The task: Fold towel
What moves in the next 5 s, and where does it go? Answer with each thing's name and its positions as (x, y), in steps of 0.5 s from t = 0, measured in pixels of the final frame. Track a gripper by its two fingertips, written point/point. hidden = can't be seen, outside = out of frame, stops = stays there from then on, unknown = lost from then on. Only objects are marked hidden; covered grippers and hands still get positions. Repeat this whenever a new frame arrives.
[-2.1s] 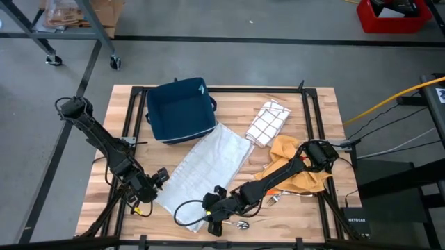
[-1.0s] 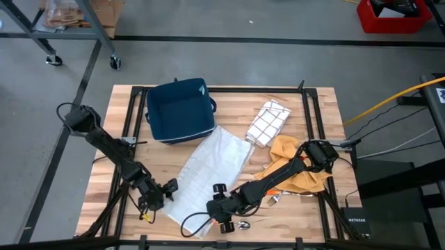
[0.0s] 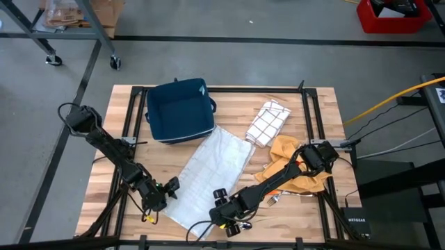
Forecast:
white checked towel: (209, 181) (210, 179) (210, 178) (209, 178) (209, 178) (209, 178) (209, 178) (209, 178) (207, 182) (197, 195) (196, 203)
robot's left gripper: (177, 199)/(170, 203) (175, 195)/(168, 199) (176, 186)/(170, 191) (167, 189)/(161, 193) (167, 187)/(161, 192) (168, 185)/(162, 190) (172, 190)/(166, 194) (170, 195)/(165, 199) (167, 199)/(167, 200) (153, 216)/(152, 216) (152, 228)/(152, 228)
robot's right gripper: (218, 220)/(216, 211) (217, 217)/(215, 209) (217, 217)/(215, 208) (217, 216)/(215, 207) (217, 215)/(214, 207) (217, 216)/(215, 207) (217, 216)/(215, 207) (216, 215)/(214, 207) (210, 214)/(210, 213) (201, 229)/(201, 228) (199, 235)/(200, 235)

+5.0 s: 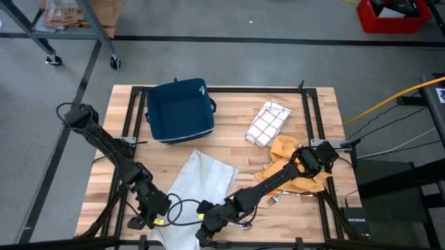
white checked towel: (196, 203) (202, 203) (204, 200) (204, 195) (204, 193) stops
robot's left gripper: (152, 228)/(152, 228) (160, 220)/(160, 220) (179, 202)/(179, 202) (182, 184)/(182, 185) (186, 172)/(187, 175) (189, 168)/(189, 173) (163, 207)/(162, 209) (183, 216)/(183, 216) (208, 186)/(208, 186) (179, 197)/(179, 198) (166, 193)/(161, 198)
robot's right gripper: (199, 235)/(200, 235) (208, 246)/(208, 246) (206, 246)/(208, 245) (206, 245)/(208, 244) (198, 239)/(199, 237) (191, 246)/(192, 244) (191, 247)/(192, 245) (188, 248)/(189, 246) (183, 249)/(183, 246) (185, 247)/(185, 245) (177, 231)/(179, 226)

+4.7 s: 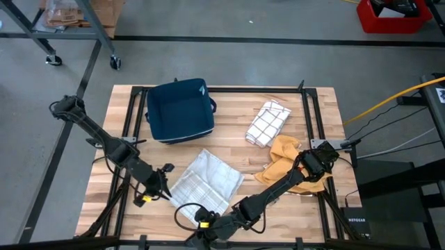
robot's left gripper: (171, 197)/(170, 199) (164, 191)/(159, 197) (165, 191)/(159, 197) (172, 194)/(166, 199) (174, 191)/(169, 196) (181, 211)/(176, 217) (185, 206)/(180, 212) (188, 204)/(184, 210) (193, 199)/(189, 206) (191, 202)/(187, 208) (181, 211)/(177, 218)
robot's right gripper: (184, 243)/(184, 241) (175, 226)/(177, 218) (199, 234)/(199, 226) (210, 238)/(211, 230) (214, 224)/(215, 216) (222, 207)/(224, 199) (224, 207)/(226, 199) (235, 198)/(237, 190) (236, 194)/(237, 186) (219, 203)/(220, 195) (221, 218)/(220, 209)

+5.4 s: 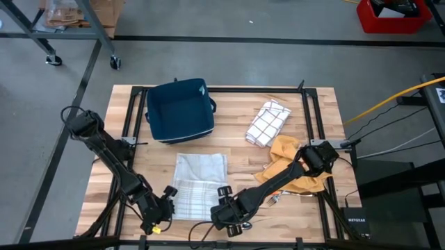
white checked towel: (200, 187) (200, 187) (202, 187) (198, 195) (197, 206) (197, 204) (198, 192) (198, 180) stops
robot's left gripper: (174, 214)/(169, 221) (178, 212)/(175, 218) (181, 209)/(178, 215) (175, 223)/(175, 223) (170, 242)/(170, 242) (172, 206)/(172, 206) (173, 180)/(173, 181) (170, 163)/(173, 168) (173, 159)/(175, 164) (178, 160)/(181, 166) (179, 163)/(180, 169)
robot's right gripper: (223, 217)/(221, 208) (223, 219)/(221, 210) (222, 224)/(220, 217) (225, 220)/(225, 218) (221, 231)/(221, 231) (215, 200)/(215, 200) (217, 171)/(217, 170) (219, 163)/(220, 158) (218, 160)/(220, 152) (220, 172)/(223, 164) (221, 179)/(223, 170)

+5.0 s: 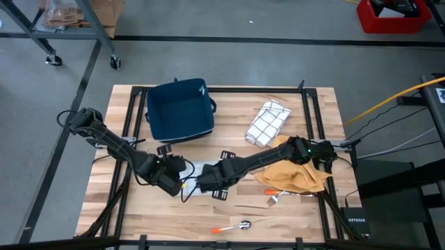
white checked towel: (198, 178) (200, 178) (201, 179) (207, 178) (211, 178) stops
robot's left gripper: (179, 163)/(180, 169) (178, 174)/(180, 181) (177, 177)/(178, 183) (191, 193)/(192, 199) (201, 200)/(201, 206) (195, 176)/(195, 183) (194, 162)/(194, 168) (194, 162)/(195, 168) (194, 162)/(195, 168) (194, 162)/(195, 168) (190, 161)/(192, 166)
robot's right gripper: (221, 179)/(223, 170) (208, 184)/(211, 175) (217, 186)/(220, 178) (228, 174)/(229, 166) (228, 167)/(230, 158) (236, 178)/(241, 170) (251, 190)/(255, 180) (260, 177)/(262, 166) (275, 152)/(280, 144) (246, 183)/(250, 177) (233, 189)/(238, 186)

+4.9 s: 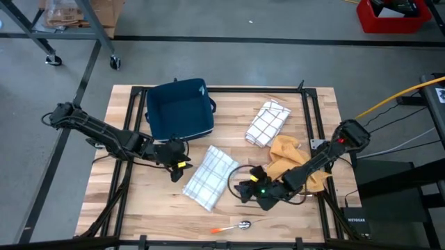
white checked towel: (211, 178) (211, 178) (211, 178) (213, 179) (214, 180) (215, 181) (217, 175) (233, 158) (240, 143) (245, 147) (245, 151)
robot's left gripper: (191, 160)/(193, 166) (195, 161)/(198, 166) (200, 162)/(203, 166) (202, 165)/(205, 169) (206, 170)/(209, 174) (212, 174)/(212, 174) (215, 170)/(215, 170) (231, 156)/(231, 156) (240, 137)/(240, 137) (244, 141)/(244, 141) (246, 141)/(246, 144)
robot's right gripper: (235, 186)/(240, 183) (229, 183)/(234, 182) (229, 182)/(234, 182) (226, 181)/(231, 182) (225, 177)/(230, 178) (223, 178)/(224, 177) (222, 170)/(222, 170) (241, 153)/(241, 153) (249, 141)/(249, 141) (258, 145)/(258, 145) (257, 152)/(260, 152)

